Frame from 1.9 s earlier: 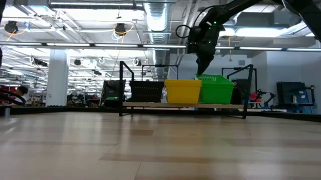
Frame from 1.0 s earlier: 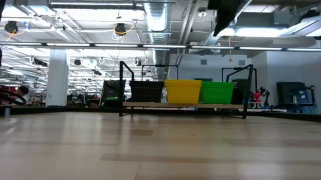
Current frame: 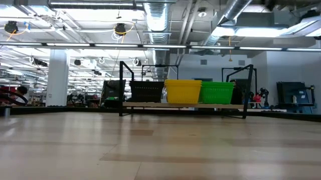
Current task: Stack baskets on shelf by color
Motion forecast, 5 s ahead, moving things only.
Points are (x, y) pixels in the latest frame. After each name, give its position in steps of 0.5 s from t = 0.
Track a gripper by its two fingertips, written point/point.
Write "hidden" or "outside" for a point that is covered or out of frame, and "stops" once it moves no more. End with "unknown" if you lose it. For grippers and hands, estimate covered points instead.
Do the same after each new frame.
robot's right gripper: outside (205, 7)/(205, 7) (200, 79)/(200, 79) (190, 83)/(190, 83) (184, 83)/(184, 83) (184, 83)/(184, 83) (185, 57)/(185, 57) (208, 77)/(208, 77) (217, 86)/(217, 86) (205, 51)/(205, 51) outside

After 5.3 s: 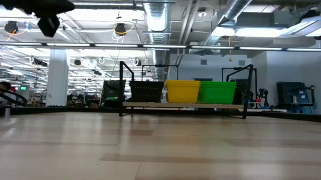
robot's left gripper: (75, 8)/(75, 8) (74, 13)/(74, 13) (82, 23)/(82, 23) (81, 38)/(81, 38) (85, 51)/(85, 51) (86, 54)/(86, 54) (83, 52)/(83, 52) stops
robot's right gripper: outside outside outside (261, 14)/(261, 14) (260, 21)/(260, 21) (260, 35)/(258, 37) (283, 24)/(279, 25) (285, 29)/(281, 30) (278, 32)/(275, 33) stops

